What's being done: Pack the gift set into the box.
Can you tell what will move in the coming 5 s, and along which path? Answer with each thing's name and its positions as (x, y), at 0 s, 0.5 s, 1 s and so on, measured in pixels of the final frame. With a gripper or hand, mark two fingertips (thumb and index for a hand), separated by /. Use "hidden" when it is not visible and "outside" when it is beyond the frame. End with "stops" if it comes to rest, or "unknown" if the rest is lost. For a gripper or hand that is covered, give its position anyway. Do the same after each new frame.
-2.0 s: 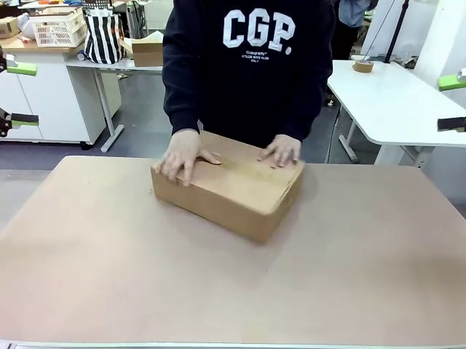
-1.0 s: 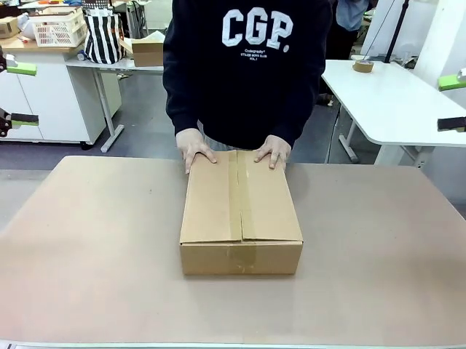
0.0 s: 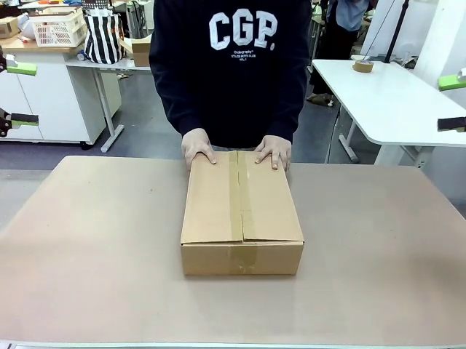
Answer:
hand on the left: (215, 163)/(189, 169) (213, 163)/(189, 169) (211, 164)/(188, 169) (208, 164)/(188, 168) (203, 164)/(189, 168) stops
robot's left gripper: (34, 72)/(37, 118) (34, 72)/(37, 118) (76, 93)/(72, 126) (151, 156)/(144, 147) (170, 164)/(163, 141) (176, 175)/(173, 151) (195, 219)/(203, 189) (210, 226)/(216, 197) stops
robot's right gripper: (438, 126)/(439, 86) (438, 126)/(439, 86) (380, 146)/(374, 121) (319, 161)/(320, 170) (311, 156)/(310, 174) (293, 171)/(302, 197) (279, 176)/(283, 200) (268, 187)/(270, 209) (263, 189)/(267, 211) stops

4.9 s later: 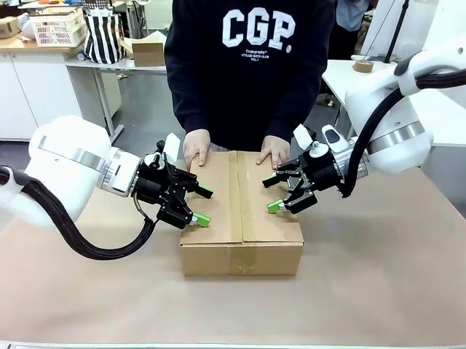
brown tape roll: (363, 66) (363, 66) (363, 66) (363, 66) (365, 65) (363, 63) (300, 71) (259, 76) (250, 92) (240, 107) (236, 121)
hand on the left: (201, 165)/(188, 170) outside outside outside (277, 137)/(280, 143) (282, 122)/(286, 128) (293, 62)/(296, 79) (250, 64)/(251, 77) (248, 97)/(252, 109) (247, 129)/(253, 140) (246, 175)/(253, 186)
hand on the right: (258, 164)/(275, 169) outside outside (328, 65)/(327, 71) (360, 60)/(372, 61) (356, 56)/(369, 54) (291, 58)/(296, 65) (268, 60)/(267, 73) (254, 76)/(258, 90) (240, 92)/(248, 107) (234, 107)/(244, 123)

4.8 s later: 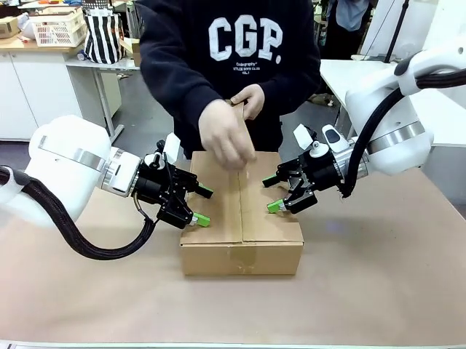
brown tape roll: (234, 116) (239, 127) (242, 136) (242, 137) (243, 138) (244, 139) (245, 138) (241, 132) (239, 136) (237, 140) (237, 146)
hand on the left: (246, 149)/(254, 159) (246, 215)/(251, 226) (245, 268)/(249, 281) (244, 270)/(247, 284) (246, 270)/(247, 283) (255, 258)/(245, 273) (272, 203)/(260, 226) (250, 134)/(256, 155) (246, 141)/(252, 159) (241, 148)/(248, 163) (240, 150)/(248, 164)
hand on the right: (232, 101)/(242, 118) (237, 117)/(247, 132) (241, 130)/(251, 143) (240, 132)/(252, 143) (241, 133)/(252, 144) (241, 133)/(252, 145) (242, 129)/(252, 142) (238, 121)/(248, 133) (236, 127)/(247, 138) (234, 134)/(245, 142) (233, 141)/(246, 149)

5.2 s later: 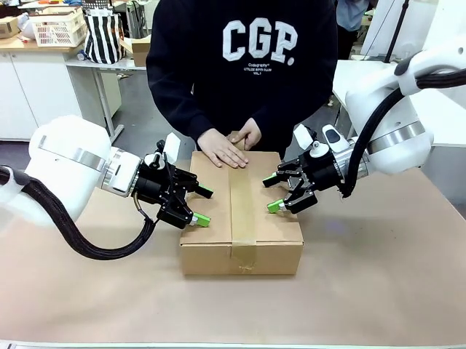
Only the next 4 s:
brown tape roll: (237, 146) (281, 139) (299, 147) (302, 155) hidden hidden hidden (303, 169) (304, 169)
hand on the left: (239, 149)/(248, 161) (244, 140)/(256, 144) (249, 133)/(260, 136) outside outside outside outside outside outside
hand on the right: (232, 141)/(245, 149) (278, 126)/(271, 131) outside outside outside outside outside (297, 161)/(305, 169) (297, 161)/(305, 170)
robot's left gripper: (210, 223)/(214, 196) (210, 223)/(214, 196) (210, 223)/(214, 196) (210, 223)/(214, 196) (211, 222)/(217, 194) (209, 219)/(216, 191) (197, 201)/(202, 187) (117, 127)/(124, 149) (88, 114)/(99, 141)
robot's right gripper: (263, 187)/(267, 209) (264, 187)/(267, 209) (264, 187)/(267, 209) (264, 187)/(267, 209) (262, 185)/(266, 206) (264, 179)/(267, 200) (291, 174)/(288, 184) (393, 140)/(381, 126) (438, 144)/(434, 123)

